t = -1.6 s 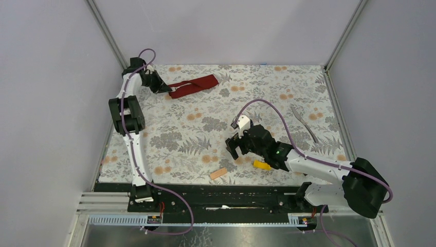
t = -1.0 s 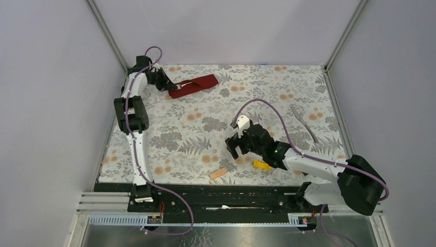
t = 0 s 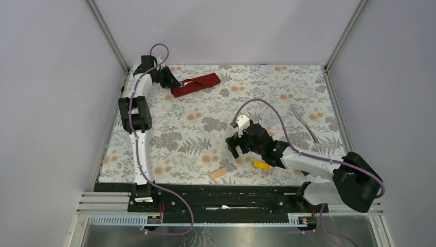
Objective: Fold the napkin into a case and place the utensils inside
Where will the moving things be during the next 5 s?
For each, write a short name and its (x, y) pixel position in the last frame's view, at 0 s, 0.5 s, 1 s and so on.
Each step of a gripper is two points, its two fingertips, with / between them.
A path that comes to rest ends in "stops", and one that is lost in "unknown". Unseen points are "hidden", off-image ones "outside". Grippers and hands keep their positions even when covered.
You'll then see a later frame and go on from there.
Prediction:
silver table knife: (305, 123) (305, 123) (305, 123) (305, 123) (305, 124) (305, 124) (306, 125) (307, 126) (303, 127) (277, 127) (257, 128)
robot's left gripper: (179, 85)/(180, 84) (171, 86)/(177, 82) (171, 88)/(173, 87) (173, 85)/(174, 84) (173, 90)/(179, 86) (200, 91)/(208, 91) (208, 91)/(216, 94) (210, 93)/(218, 95) (211, 93)/(219, 95) (211, 94)/(218, 96) (204, 93)/(212, 93)
robot's right gripper: (229, 147)/(242, 135) (229, 147)/(243, 135) (229, 147)/(243, 135) (229, 147)/(243, 135) (230, 142)/(246, 132) (269, 115)/(288, 116) (299, 117)/(312, 120) (303, 127)/(312, 128) (306, 128)/(307, 128) (266, 129)/(267, 128) (258, 131)/(259, 130)

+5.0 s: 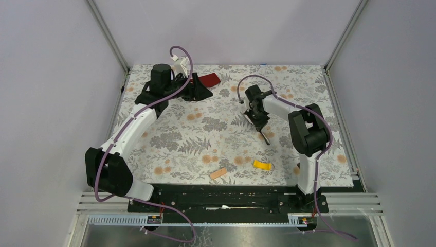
silver table knife: (258, 128) (250, 130) (243, 132) (240, 135) (238, 137) (236, 137) (238, 138) (238, 139) (234, 138) (224, 127) (219, 114)
robot's left gripper: (204, 93)/(212, 93) (189, 110)/(196, 105) (213, 134)/(218, 127) (221, 131)/(226, 124) (196, 130)/(206, 120) (188, 136)/(199, 125) (192, 144)/(199, 133) (212, 142)/(216, 133) (223, 134)/(224, 131) (220, 128)/(220, 128) (207, 108)/(207, 108)
robot's right gripper: (258, 131)/(259, 130) (253, 134)/(253, 134) (245, 133)/(245, 133) (240, 136)/(245, 131) (235, 137)/(240, 132) (238, 141)/(241, 137) (240, 139)/(240, 139) (241, 141)/(241, 141) (237, 141)/(237, 141) (234, 146)/(244, 132) (236, 121)/(250, 124)

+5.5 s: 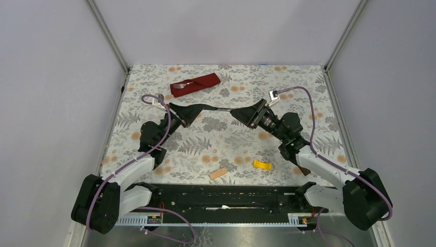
silver table knife: (219, 108) (218, 108) (216, 107) (215, 108) (217, 109) (216, 110) (209, 106) (178, 93) (170, 89) (172, 88) (173, 91)
robot's left gripper: (202, 105)/(202, 105) (202, 103)/(202, 103) (203, 108)/(202, 104) (200, 116)/(200, 112) (197, 110)/(195, 108) (195, 109)/(195, 108) (192, 103)/(192, 103) (153, 91)/(153, 91) (149, 92)/(149, 92) (155, 92)/(155, 92) (158, 92)/(158, 92)
robot's right gripper: (231, 111)/(232, 113) (230, 109)/(231, 110) (231, 106)/(231, 106) (239, 108)/(239, 108) (238, 109)/(238, 109) (238, 109)/(238, 109) (237, 107)/(237, 110) (250, 108)/(257, 115) (247, 114)/(253, 121) stops

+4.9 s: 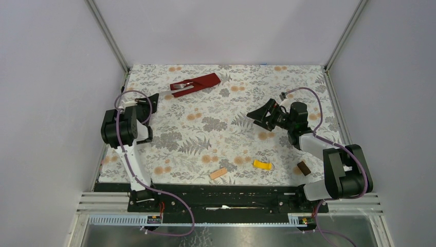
silver table knife: (172, 91) (178, 87) (183, 88) (187, 87) (190, 86) (191, 86) stops
robot's left gripper: (157, 93)/(157, 93) (164, 88)/(164, 88) (170, 90)/(170, 90) (176, 90)/(176, 90) (178, 87)/(178, 87) (181, 89)/(181, 89) (184, 89)/(184, 88) (182, 92)/(182, 86) (182, 91)/(183, 84) (180, 93)/(184, 86) (169, 86)/(181, 75)
robot's right gripper: (247, 114)/(254, 121) (248, 114)/(255, 120) (249, 114)/(255, 120) (249, 113)/(256, 120) (250, 113)/(256, 120) (250, 113)/(256, 120) (250, 113)/(256, 120) (251, 113)/(257, 119) (251, 112)/(257, 118) (252, 113)/(258, 119) (255, 112)/(263, 118)

